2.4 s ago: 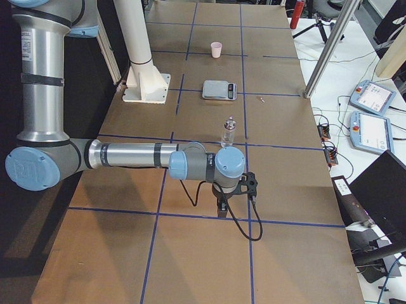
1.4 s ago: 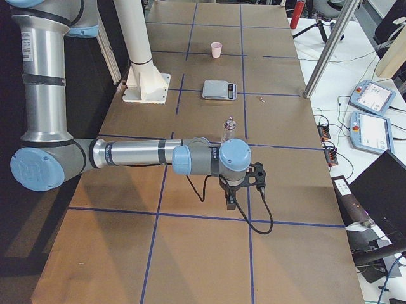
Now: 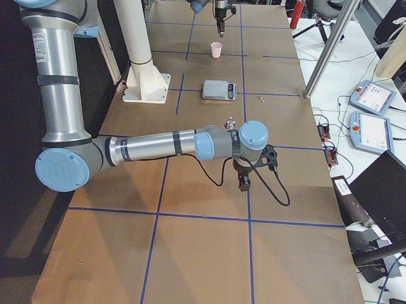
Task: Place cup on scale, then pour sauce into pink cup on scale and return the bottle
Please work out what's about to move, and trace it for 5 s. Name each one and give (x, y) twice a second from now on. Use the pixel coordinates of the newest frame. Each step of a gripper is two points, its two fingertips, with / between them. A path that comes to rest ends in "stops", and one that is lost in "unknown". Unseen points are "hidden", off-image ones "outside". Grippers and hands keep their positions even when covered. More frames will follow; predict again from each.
pink cup: (216, 49) (216, 49) (216, 49) (217, 49) (224, 48) (230, 46) (225, 62) (219, 79) (217, 80) (216, 82) hidden
robot's left gripper: (219, 36)/(221, 39) (216, 42)/(217, 46) (214, 44)/(216, 49) (216, 48)/(216, 48) (220, 43)/(220, 43) (229, 42)/(229, 42) (218, 65)/(219, 66) (215, 76)/(216, 76) (213, 79)/(213, 79) (212, 70)/(217, 75) (223, 49)/(229, 54)
robot's right gripper: (237, 166)/(241, 186) (239, 164)/(242, 185) (239, 165)/(242, 185) (239, 164)/(243, 185) (240, 163)/(243, 184) (246, 157)/(250, 178) (247, 157)/(250, 178) (247, 158)/(250, 179) (248, 157)/(251, 178) (249, 150)/(251, 171) (236, 119)/(235, 138)

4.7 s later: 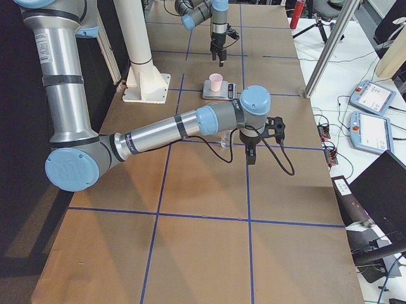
clear glass sauce bottle: (228, 133) (228, 133) (228, 133) (228, 133) (228, 133) (228, 133) (228, 133) (230, 131) (234, 127) (237, 123) (237, 112)
robot's left gripper: (215, 61)/(221, 66) (228, 43)/(234, 48) (236, 31)/(240, 36) (244, 16)/(245, 22) (245, 10)/(243, 17) (247, 4)/(244, 12) stops
robot's right gripper: (247, 140)/(249, 160) (225, 106)/(223, 123) (211, 95)/(207, 110) (213, 106)/(210, 119) (218, 121)/(217, 133) (222, 128)/(220, 140) (225, 133)/(224, 144) (232, 135)/(230, 146) (237, 134)/(236, 142) (240, 126)/(241, 133) (245, 101)/(249, 106)

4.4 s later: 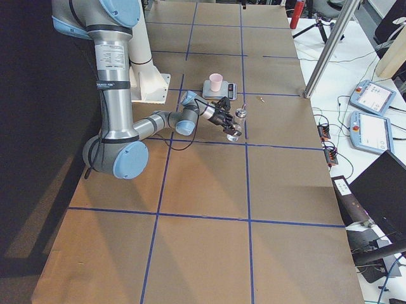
clear glass sauce bottle: (237, 124) (237, 114) (237, 103) (236, 94) (232, 90) (227, 86) (225, 84) (225, 83) (224, 82) (223, 79) (224, 83)
robot's right gripper: (240, 128)/(241, 135) (245, 104)/(248, 109) (247, 100)/(252, 99) (240, 101)/(245, 95) (231, 96)/(234, 88) (230, 91)/(232, 80) (230, 87)/(232, 76) (230, 87)/(232, 75) (228, 91)/(231, 81) (226, 90)/(230, 85) (230, 89)/(234, 89)

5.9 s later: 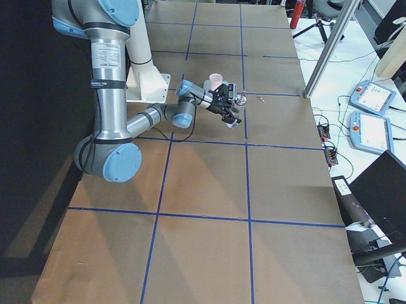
clear glass sauce bottle: (237, 111) (234, 121) (233, 127) (231, 130) (230, 131) stops
robot's right gripper: (239, 113)/(241, 122) (239, 127)/(239, 136) (235, 130)/(235, 139) (234, 132)/(235, 141) (234, 130)/(234, 141) (231, 129)/(232, 141) (220, 128)/(221, 141) (202, 128)/(203, 141) (190, 122)/(190, 136) (198, 122)/(200, 137) (213, 144)/(220, 162)

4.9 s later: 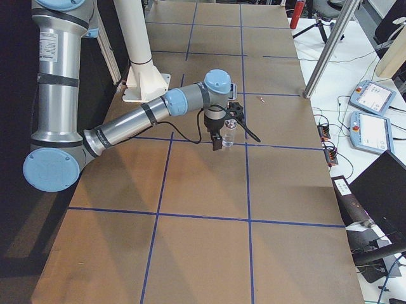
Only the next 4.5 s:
robot's left gripper: outside/(243, 2) outside outside outside outside stops
robot's right gripper: (210, 133)/(216, 151) (215, 171)/(222, 192) (216, 188)/(223, 210) (220, 187)/(224, 209) (218, 186)/(221, 208) (225, 194)/(227, 217) (227, 196)/(229, 218) stops

